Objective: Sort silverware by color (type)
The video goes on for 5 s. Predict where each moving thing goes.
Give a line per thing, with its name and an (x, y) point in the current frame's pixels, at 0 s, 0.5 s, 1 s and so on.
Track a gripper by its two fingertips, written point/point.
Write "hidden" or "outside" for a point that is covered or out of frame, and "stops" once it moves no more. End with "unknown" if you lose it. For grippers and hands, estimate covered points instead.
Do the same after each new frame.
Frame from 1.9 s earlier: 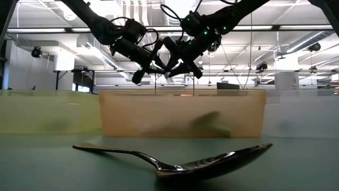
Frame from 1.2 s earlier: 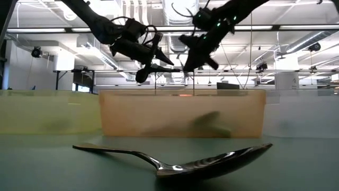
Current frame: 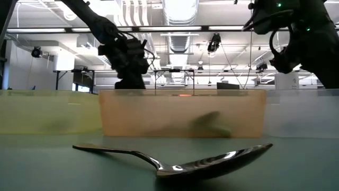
teal-handled spoon: hidden hidden hidden hidden hidden hidden (151, 75) (162, 68) (169, 66) (175, 66) (194, 59)
robot's left gripper: (142, 95)/(144, 90) (91, 109)/(94, 111) (74, 122)/(81, 122) (74, 120)/(81, 120) (72, 127)/(75, 128) (123, 103)/(124, 102) (154, 68)/(155, 67) (168, 63)/(168, 62) (172, 65)/(173, 63) (173, 63)/(174, 61) (174, 63)/(176, 56)
robot's right gripper: outside (309, 84)/(314, 86) (283, 81)/(287, 83) (270, 85)/(274, 87) (259, 85)/(264, 87) (222, 76)/(227, 79) (189, 53)/(194, 59) (172, 60)/(178, 68) (163, 63)/(170, 70) (168, 72)/(169, 73) (195, 69)/(197, 70)

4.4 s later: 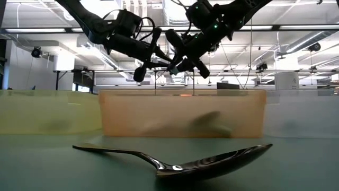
teal-handled spoon: (172, 67) (188, 62) (220, 48) (207, 54) (212, 94) (218, 119) stops
robot's left gripper: (173, 64)/(173, 62) (174, 63)/(176, 56) (174, 63)/(176, 55) (173, 62)/(174, 54) (172, 60)/(174, 52) (172, 61)/(174, 53) (172, 64)/(174, 56) (170, 67)/(173, 60) (170, 68)/(172, 61) (170, 67)/(172, 60) (173, 60)/(175, 54)
robot's right gripper: (167, 71)/(169, 73) (184, 69)/(185, 70) (228, 57)/(229, 59) (213, 66)/(214, 68) (207, 61)/(211, 73) (228, 81)/(233, 86) (250, 113)/(255, 113) (244, 117)/(247, 117) (249, 133)/(251, 132) (247, 129)/(248, 129) (191, 70)/(192, 71)

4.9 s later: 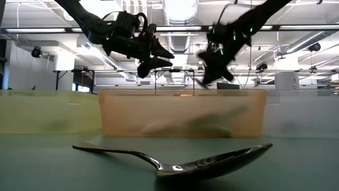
teal-handled spoon: (203, 85) (191, 72) (179, 59) (174, 53) (173, 53) (164, 57) (155, 62) (157, 70) (163, 85) (167, 128) (168, 128)
robot's left gripper: (172, 63)/(174, 57) (173, 53)/(175, 48) (172, 53)/(175, 48) (174, 51)/(175, 49) (176, 48)/(176, 47) (168, 53)/(167, 52) (162, 55)/(162, 54) (167, 68)/(167, 65) (167, 73)/(167, 66) (168, 91)/(168, 88) (171, 109)/(172, 108)
robot's right gripper: (201, 86)/(202, 86) (176, 49)/(177, 50) (171, 47)/(172, 48) (168, 42)/(169, 43) (168, 41)/(172, 48) (189, 39)/(195, 47) (195, 46)/(201, 53) (199, 52)/(205, 58) (212, 63)/(218, 67) (219, 68)/(224, 71) (221, 69)/(226, 71)

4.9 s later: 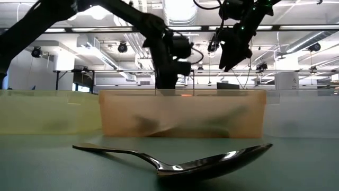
robot's left gripper: (172, 104)/(173, 103) (167, 122)/(168, 122) (159, 122)/(159, 121) (176, 111)/(177, 109) (171, 119)/(172, 118) (168, 120)/(169, 119) (144, 130)/(144, 130) (144, 132)/(144, 132) (148, 131)/(148, 131) (153, 109)/(153, 109) (125, 76)/(125, 76)

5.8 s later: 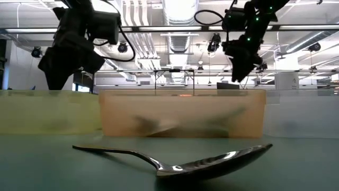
silver metal utensil: hidden hidden hidden hidden hidden hidden hidden hidden (283, 20) (211, 4) hidden
robot's left gripper: (52, 95)/(54, 93) (83, 97)/(85, 94) (99, 95)/(98, 92) (105, 91)/(105, 88) (137, 45)/(139, 37) outside outside outside outside outside outside
robot's right gripper: (233, 82)/(238, 82) (257, 78)/(265, 81) (275, 60)/(289, 66) outside outside outside outside outside (278, 18)/(278, 19) outside outside

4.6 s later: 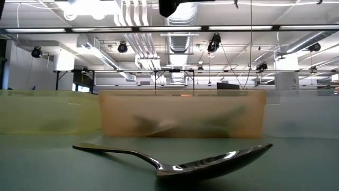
silver metal utensil: (196, 1) hidden hidden hidden (156, 14) hidden hidden hidden hidden hidden hidden
robot's left gripper: outside outside outside outside (174, 10)/(174, 10) (71, 65)/(71, 65) (25, 94)/(25, 94) (47, 89)/(45, 88) (74, 61)/(73, 55) (101, 25)/(101, 15) (137, 3)/outside

